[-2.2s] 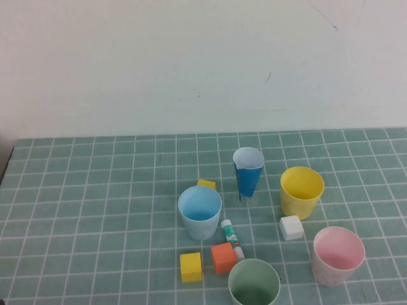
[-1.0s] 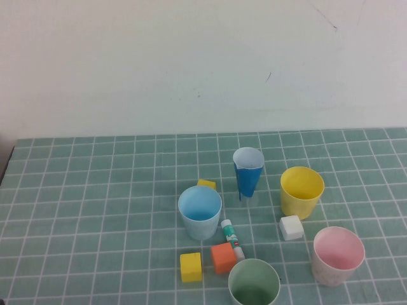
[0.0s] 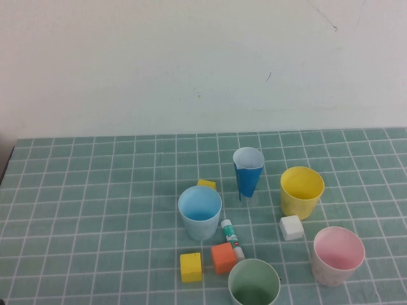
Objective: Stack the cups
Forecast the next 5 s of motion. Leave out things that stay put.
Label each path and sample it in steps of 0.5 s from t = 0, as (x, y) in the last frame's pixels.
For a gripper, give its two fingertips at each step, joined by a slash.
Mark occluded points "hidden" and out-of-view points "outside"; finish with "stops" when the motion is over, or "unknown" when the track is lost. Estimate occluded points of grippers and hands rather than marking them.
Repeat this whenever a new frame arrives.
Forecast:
robot's left gripper: outside outside outside outside outside outside outside outside outside outside (9, 145)/(9, 145)

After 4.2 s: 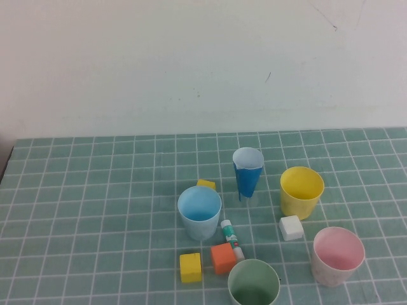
green cup: (254, 285) (254, 285) (254, 285) (254, 285) (254, 285) (256, 290) (255, 291) (254, 290) (254, 290) (255, 290) (248, 235)
robot's left gripper: outside outside (89, 177)/(89, 177) (229, 261)/(229, 261) (224, 262)/(253, 284) (234, 279)/(241, 285) (250, 205)/(250, 205) (228, 235)/(247, 248) (224, 263)/(243, 282) (239, 282)/(242, 284) (246, 228)/(246, 228)

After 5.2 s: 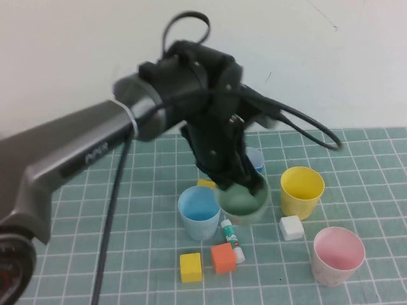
green cup: (244, 199) (225, 197) (207, 195) (194, 197) (200, 207) stops
pink cup: (337, 255) (337, 255) (337, 255) (337, 255) (337, 255) (337, 255) (337, 255) (333, 252) (320, 205) (308, 153) (305, 177)
robot's left gripper: (227, 185)/(228, 185) (178, 175)/(179, 176) (187, 180)/(187, 181) (175, 185)/(176, 185) (160, 161)/(172, 167) (131, 63)/(132, 63) (76, 216)/(76, 217) (52, 262)/(52, 262) (49, 257)/(49, 257) (50, 255)/(50, 255) (55, 256)/(55, 256)
robot's right gripper: outside outside outside outside outside outside (381, 253)/(383, 246) (337, 250)/(349, 229) (328, 194)/(329, 193) (312, 139)/(313, 138) (311, 160)/(314, 156)

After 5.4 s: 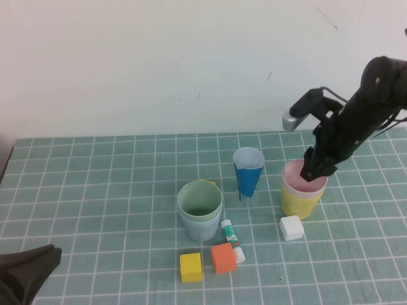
pink cup: (303, 186) (308, 159) (253, 102) (210, 171) (203, 186) (200, 193) stops
yellow cup: (301, 193) (306, 167) (246, 112) (208, 182) (202, 194) (200, 200) stops
robot's left gripper: (55, 256)/(56, 256) (57, 259)/(57, 259) (57, 256)/(57, 256) (58, 256)/(58, 256) (58, 257)/(59, 257) (57, 252)/(57, 252) (33, 252)/(33, 252) (29, 257)/(29, 257) (36, 272)/(36, 272) (44, 286)/(44, 286) (14, 290)/(14, 290)
robot's right gripper: (305, 177)/(315, 165) (313, 149)/(314, 148) (240, 97)/(241, 95) (214, 161)/(214, 159) (211, 172)/(215, 159) (279, 23)/(279, 22) (399, 30)/(399, 30) outside outside stops

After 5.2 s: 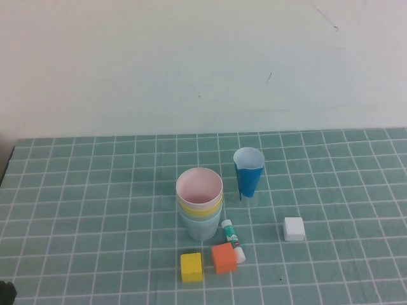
robot's left gripper: (7, 293)/(7, 293) outside outside outside outside outside outside outside outside outside outside

